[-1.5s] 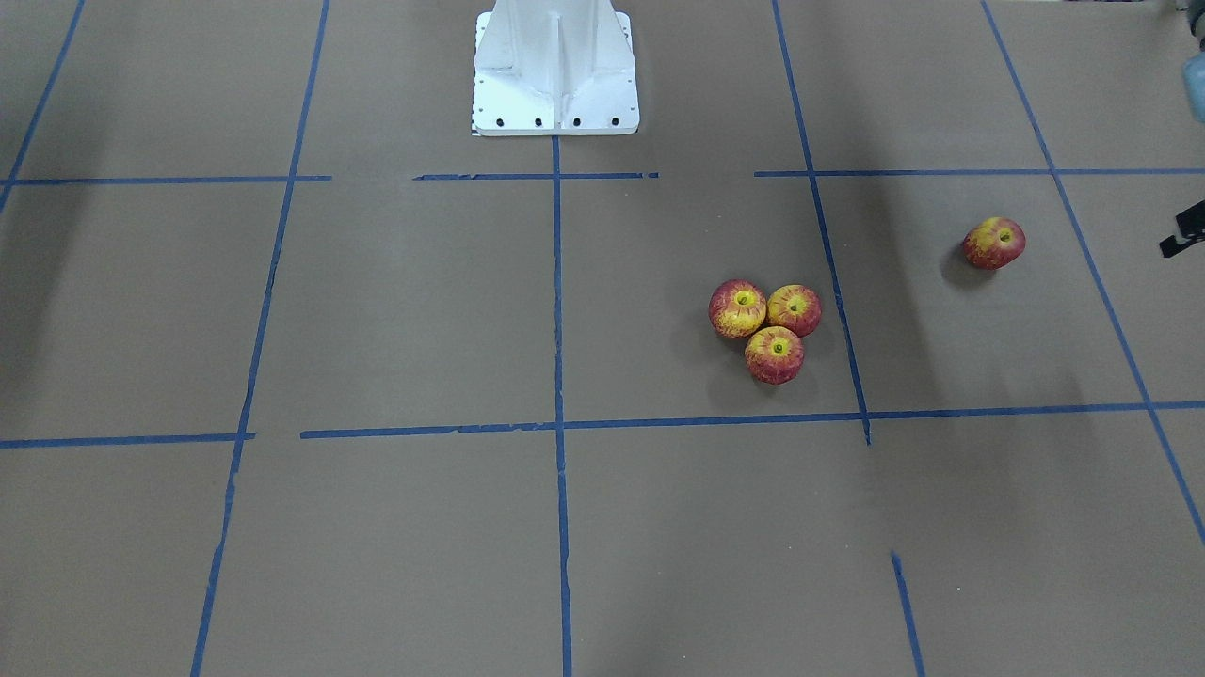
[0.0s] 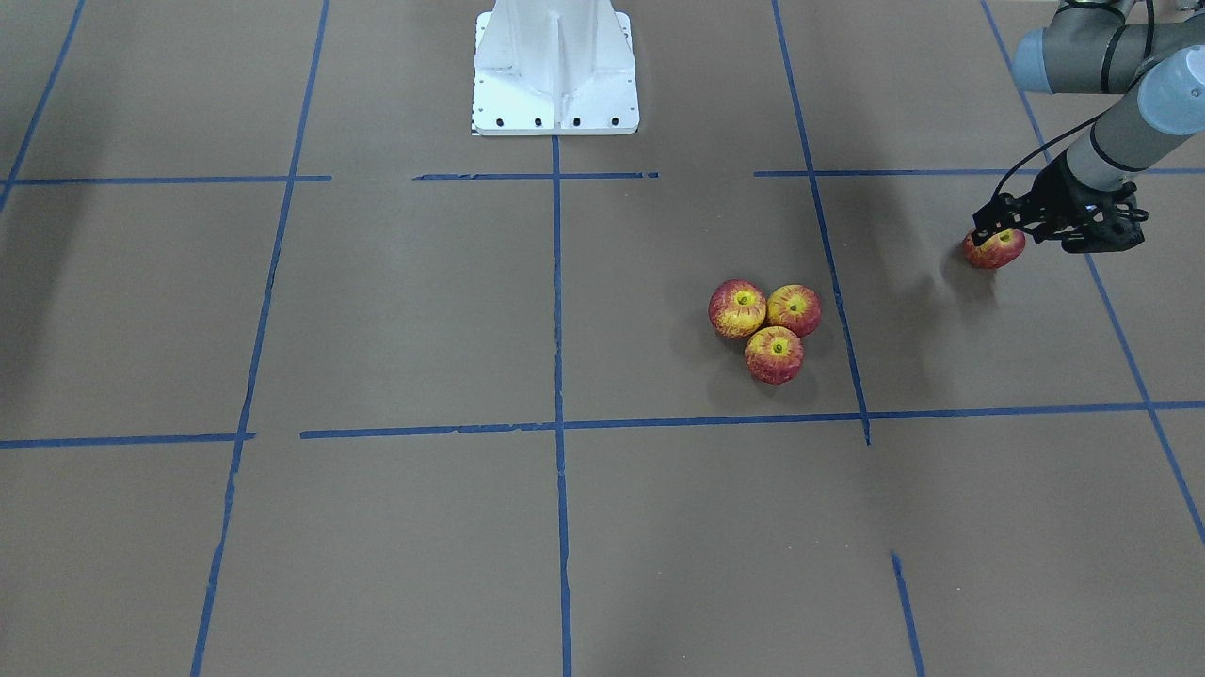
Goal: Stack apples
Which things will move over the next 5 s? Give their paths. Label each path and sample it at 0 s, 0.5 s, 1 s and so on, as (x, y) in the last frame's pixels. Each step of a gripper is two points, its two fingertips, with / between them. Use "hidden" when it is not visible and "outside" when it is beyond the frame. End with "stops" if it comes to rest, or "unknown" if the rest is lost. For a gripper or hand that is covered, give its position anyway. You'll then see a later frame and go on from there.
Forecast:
red-yellow apple: (994, 243) (987, 239) (980, 236) (956, 239) (889, 258) (820, 294) (809, 296) (799, 299) (792, 301) stops
robot's left gripper: (1029, 238)/(974, 241) (1023, 240)/(968, 241) (1013, 241)/(959, 242) (967, 226)/(927, 222) (898, 259)/(855, 252) (827, 300)/(779, 295) (804, 304)/(756, 299) (802, 303)/(754, 299) (803, 303)/(756, 299) (806, 302)/(751, 297) (813, 296)/(750, 290)

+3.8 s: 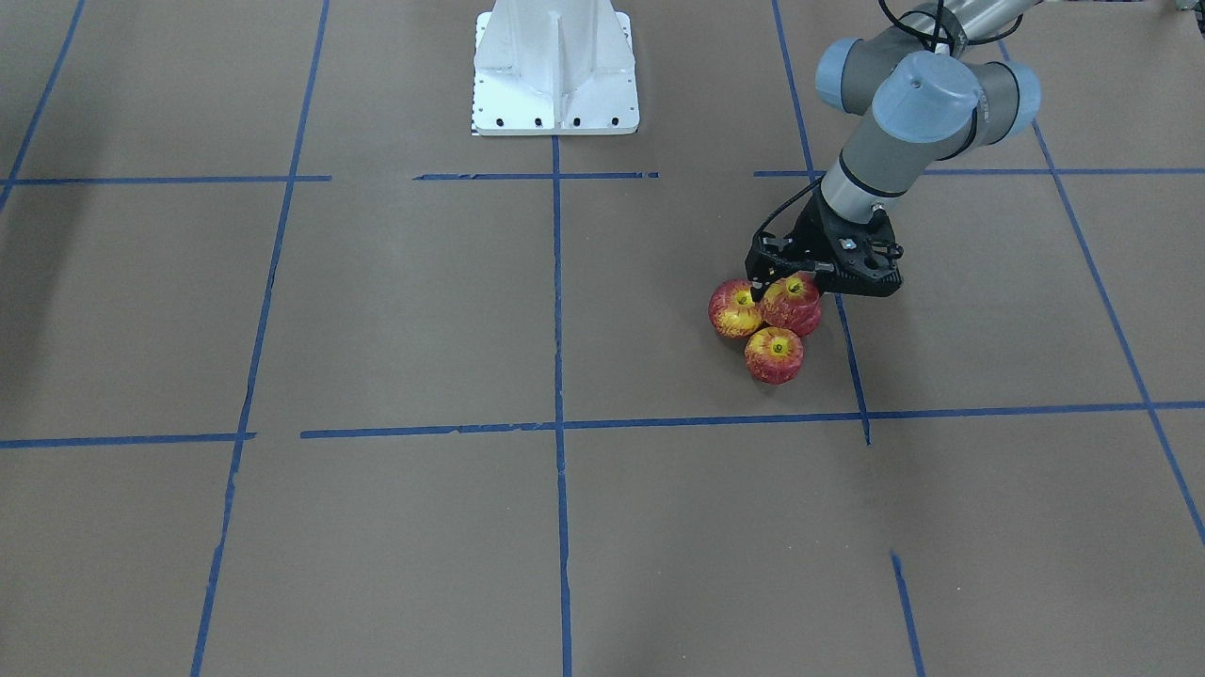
robot's left gripper: (803, 303)/(755, 299) (804, 303)/(754, 298) (808, 301)/(748, 296) (834, 272)/(769, 266) (996, 231)/(923, 227) outside/(1127, 195) outside outside outside stops

